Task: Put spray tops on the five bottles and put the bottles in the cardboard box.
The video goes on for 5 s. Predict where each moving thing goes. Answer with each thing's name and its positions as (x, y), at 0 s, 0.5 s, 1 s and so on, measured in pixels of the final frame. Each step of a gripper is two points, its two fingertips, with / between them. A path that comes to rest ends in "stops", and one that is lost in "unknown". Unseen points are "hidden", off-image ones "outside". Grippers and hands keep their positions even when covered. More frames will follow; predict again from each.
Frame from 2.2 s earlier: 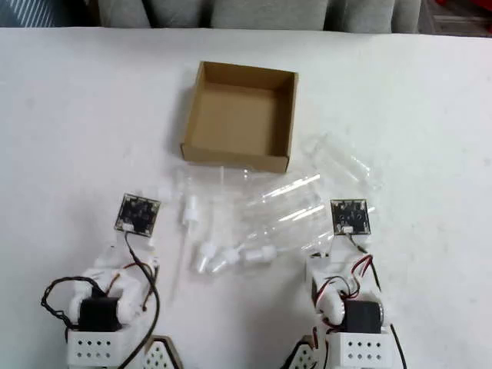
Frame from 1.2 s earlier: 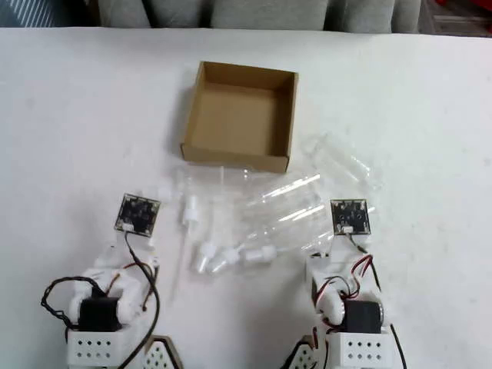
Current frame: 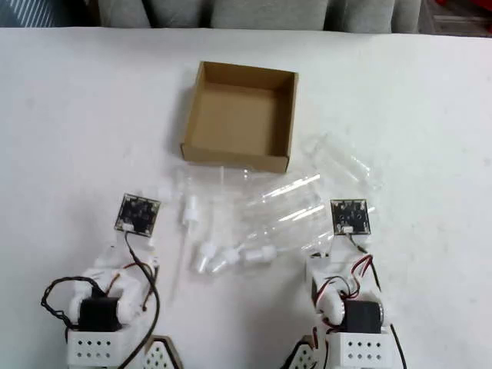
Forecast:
clear plastic bottle: (213, 183) (213, 183) (213, 183) (213, 183) (213, 183) (213, 183) (213, 183) (213, 183) (213, 188) (187, 183) (140, 178)
white spray top: (163, 193) (163, 193) (163, 193) (163, 193) hidden hidden hidden hidden hidden hidden (156, 227)
white spray top: (188, 221) (188, 221) (188, 221) (188, 221) (188, 221) (188, 221) (189, 222) (189, 224) (189, 233) (188, 246) (187, 250)
clear plastic bottle: (283, 196) (283, 196) (283, 195) (282, 195) (282, 194) (282, 194) (282, 194) (282, 194) (279, 198) (276, 202) (275, 202)
left gripper: (135, 248)/(126, 246) (135, 248)/(126, 246) (142, 227)/(133, 223) (148, 206)/(139, 201) (167, 204)/(160, 194) (201, 209)/(192, 180) (217, 204)/(206, 169) (218, 198)/(209, 169) (216, 204)/(208, 173) (190, 201)/(177, 171) (147, 191)/(127, 171)

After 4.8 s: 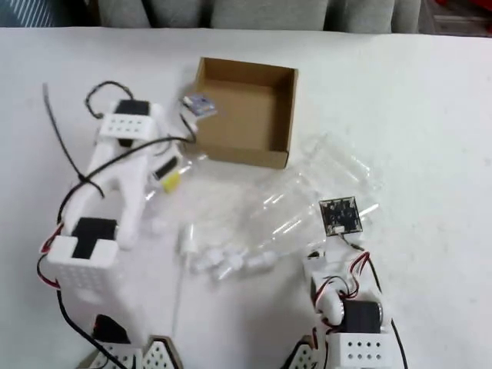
clear plastic bottle: (168, 176) (98, 181) (85, 178) (87, 184) (87, 184) (87, 184) (88, 183) (91, 182) (101, 178) (119, 169) (142, 155)
left gripper: (172, 190)/(156, 165) (108, 192)/(85, 181) (97, 187)/(72, 182) (115, 171)/(70, 181) (113, 163)/(68, 173) (116, 165)/(70, 172) (112, 173)/(75, 177) (110, 177)/(82, 176) (122, 167)/(91, 167) (138, 152)/(107, 154) (156, 133)/(125, 140)
right gripper: (314, 253)/(324, 251) (314, 253)/(324, 251) (314, 253)/(324, 251) (314, 253)/(324, 251) (314, 253)/(324, 251) (314, 253)/(324, 251) (314, 253)/(324, 251) (314, 253)/(324, 251) (314, 253)/(324, 251) (323, 241)/(332, 240) (337, 221)/(347, 221)

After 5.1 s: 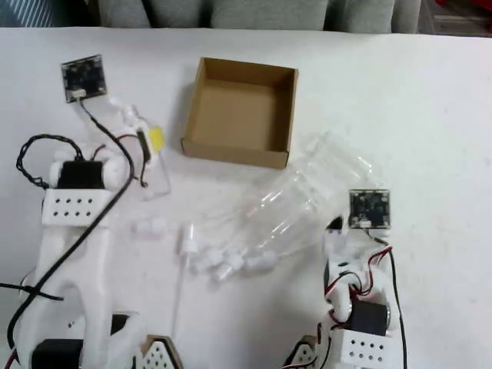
clear plastic bottle: (146, 152) (122, 158) (59, 156) (51, 159) (48, 160) (48, 160) (73, 160) (115, 159) (158, 159) (161, 173) (168, 188)
white spray top: (156, 227) (156, 227) (156, 227) hidden hidden hidden hidden hidden (267, 97) (176, 85) (163, 91)
left gripper: (160, 129)/(129, 137) (133, 136)/(104, 146) (63, 132)/(37, 152) (52, 132)/(28, 154) (48, 132)/(24, 155) (48, 132)/(24, 155) (79, 134)/(50, 150) (132, 136)/(95, 144) (184, 138)/(139, 137) (190, 158)/(148, 151) (196, 169)/(155, 160)
right gripper: (340, 217)/(350, 217) (281, 206)/(289, 201) (194, 263)/(199, 248) (176, 263)/(180, 237) (161, 254)/(163, 225) (155, 240)/(156, 219) (176, 202)/(183, 188) (212, 146)/(231, 137) (249, 90)/(278, 86) (146, 76)/(189, 51) (135, 84)/(171, 60)

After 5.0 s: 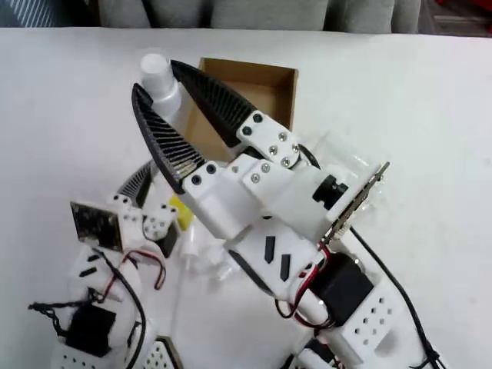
white spray top: (163, 91) (143, 88) (156, 68) (156, 71) (157, 73) (155, 82) (154, 92) (153, 108) (163, 132) (173, 145) (164, 142)
right gripper: (135, 84)/(171, 60) (118, 81)/(151, 63) (133, 64)/(165, 48) (133, 66)/(165, 50) (134, 68)/(166, 52) (132, 78)/(163, 62) (132, 87)/(161, 72) (134, 103)/(159, 89) (145, 129)/(168, 115) (160, 141)/(190, 124) (186, 168)/(247, 134)

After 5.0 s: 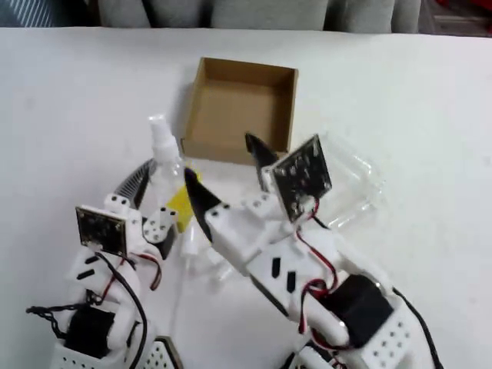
clear plastic bottle: (170, 192) (156, 173) (169, 172) (184, 172) (194, 174) (190, 181) (184, 148) (197, 100) (206, 80) (211, 66) (212, 71)
white spray top: (164, 142) (128, 131) (146, 125) (166, 121) (179, 121) (165, 140) (156, 121) (178, 54) (190, 40) (198, 30) (199, 34)
left gripper: (198, 171)/(154, 159) (176, 149)/(127, 149) (191, 148)/(141, 146) (208, 149)/(158, 144) (221, 151)/(169, 145) (213, 159)/(159, 156) (204, 128)/(149, 131) (216, 78)/(176, 78) (224, 60)/(188, 60) (229, 46)/(195, 47) (228, 49)/(196, 51)
right gripper: (186, 168)/(247, 134) (201, 191)/(213, 184) (197, 199)/(206, 194) (192, 209)/(202, 202) (188, 218)/(199, 209) (187, 220)/(197, 211) (194, 213)/(199, 208) (269, 195)/(276, 193) (287, 198)/(294, 198) (294, 199)/(301, 200) (294, 199)/(301, 200)

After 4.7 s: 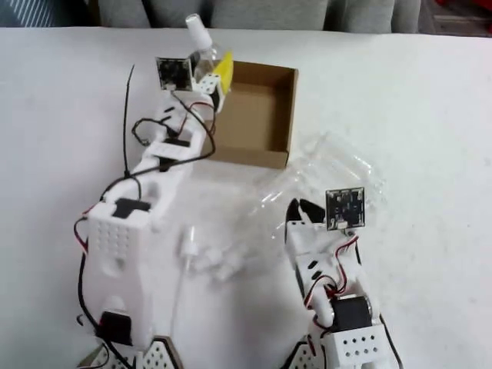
white spray top: (201, 35) (199, 33) (201, 34) (208, 31) (210, 30) (204, 29) (203, 32) (207, 34) (211, 36) stops
left gripper: (230, 51)/(197, 52) (227, 48)/(195, 50) (229, 50)/(196, 50) (231, 50)/(199, 49) (232, 49)/(200, 49) (232, 53)/(198, 53) (233, 60)/(197, 58) (233, 65)/(199, 60) (241, 74)/(198, 61) (249, 85)/(195, 64) (250, 109)/(188, 81)

